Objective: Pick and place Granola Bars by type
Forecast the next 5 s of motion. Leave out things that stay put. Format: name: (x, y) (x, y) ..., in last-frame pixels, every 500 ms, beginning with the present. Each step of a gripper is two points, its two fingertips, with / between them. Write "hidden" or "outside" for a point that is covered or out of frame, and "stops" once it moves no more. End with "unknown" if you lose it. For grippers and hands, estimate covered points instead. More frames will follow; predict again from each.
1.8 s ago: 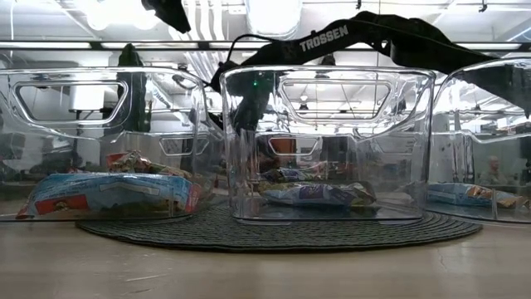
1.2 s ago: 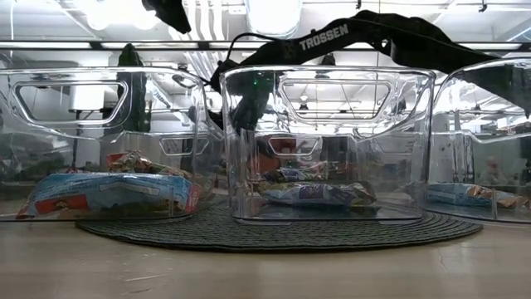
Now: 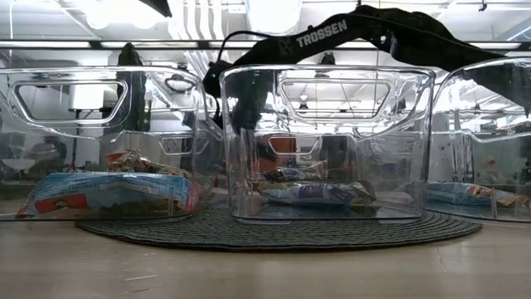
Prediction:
dark and yellow granola bar: hidden hidden hidden hidden hidden hidden hidden hidden (245, 176) (243, 145) (281, 82)
robot's right gripper: (207, 173)/(226, 180) (209, 176)/(228, 182) (215, 180)/(234, 185) (224, 188)/(243, 190) (225, 190)/(244, 192) (232, 197)/(249, 195) (232, 198)/(247, 195) (237, 197)/(238, 196) (240, 188)/(240, 188) (233, 156)/(234, 156) (268, 77)/(268, 77)

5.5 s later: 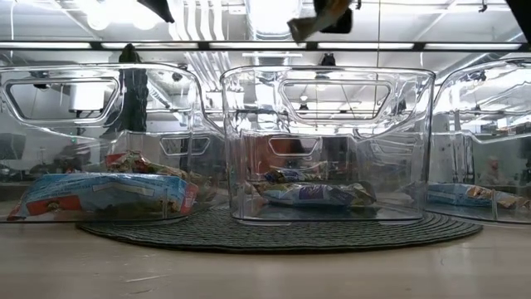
dark and yellow granola bar: (319, 18) (407, 30) (493, 149) (509, 179) (508, 184) stops
robot's left gripper: (171, 22)/(175, 23) (172, 22)/(176, 23) (176, 25)/(179, 24) (190, 35)/(194, 34) (220, 54)/(219, 51) (227, 97)/(223, 97) (233, 149)/(227, 150) (240, 173)/(233, 174) (242, 181)/(235, 184) (245, 181)/(237, 183) (243, 190)/(236, 192)
robot's right gripper: (318, 26)/(318, 26) (401, 46)/(401, 46) (492, 105)/(493, 108) (425, 77)/(429, 90) (362, 5)/(370, 20) (359, 24)/(370, 36) (356, 30)/(368, 43) (356, 30)/(367, 43) (369, 5)/(375, 20) outside outside

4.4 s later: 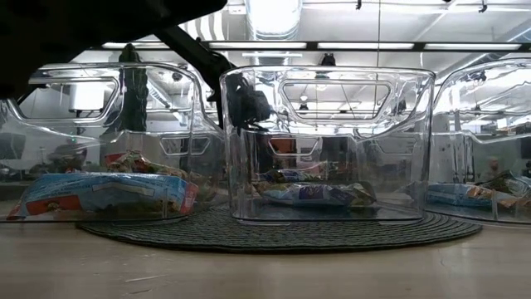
light blue granola bar: hidden hidden hidden hidden (306, 43) (335, 18) (371, 32) (401, 95) (430, 167) (429, 184) (421, 188)
robot's left gripper: (244, 181)/(237, 183) (243, 187)/(236, 189) (239, 192)/(235, 193) (248, 159)/(247, 160) (310, 49)/(309, 47) outside outside (397, 22)/(397, 14) (408, 26)/(410, 6) outside outside

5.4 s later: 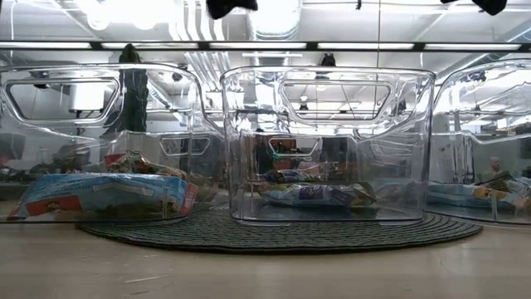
robot's left gripper: (257, 8)/(257, 8) (208, 54)/(208, 54) (183, 96)/(183, 96) (185, 108)/(186, 108) (187, 110)/(190, 109) (186, 132)/(195, 129) (189, 152)/(204, 149) (179, 167)/(197, 168) (172, 185)/(189, 189) (178, 191)/(186, 193) (184, 171)/(186, 171)
robot's right gripper: (440, 1)/(440, 1) (435, 7)/(435, 7) (424, 11)/(424, 11) (421, 12)/(421, 12) (414, 19)/(414, 19) (410, 23)/(410, 23) stops

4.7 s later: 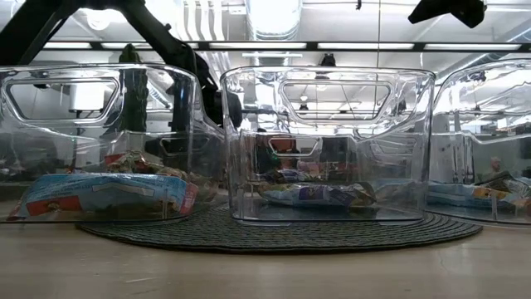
blue and orange granola bar: hidden hidden (270, 30) hidden hidden hidden hidden hidden hidden (403, 8) (431, 58)
robot's left gripper: (178, 191)/(181, 192) (208, 140)/(211, 140) (281, 17)/(282, 14) outside outside outside outside outside outside outside (317, 16)/outside
robot's right gripper: (409, 21)/(409, 21) (409, 20)/(409, 20) (396, 1)/(396, 1) outside outside outside outside outside outside outside (406, 36)/(407, 38)

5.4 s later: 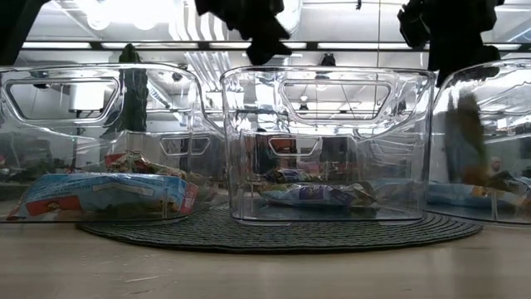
blue and orange granola bar: (466, 140) (498, 184) stops
tan and white granola bar: hidden hidden hidden hidden hidden hidden (196, 178) (242, 112) (295, 15) (335, 15) (375, 15)
robot's left gripper: (289, 50)/(287, 37) (228, 87)/(225, 78) (202, 142)/(212, 139) (203, 164)/(217, 161) (204, 177)/(218, 173) (206, 192)/(220, 189) (216, 189)/(220, 188) (253, 122)/(255, 120) outside outside outside
robot's right gripper: (432, 73)/(438, 85) (396, 58)/(407, 78) (390, 63)/(400, 81) (388, 65)/(398, 81) (388, 65)/(397, 81) (386, 66)/(396, 82) (386, 67)/(395, 81) (378, 65)/(387, 78) (365, 17)/(371, 35) outside outside

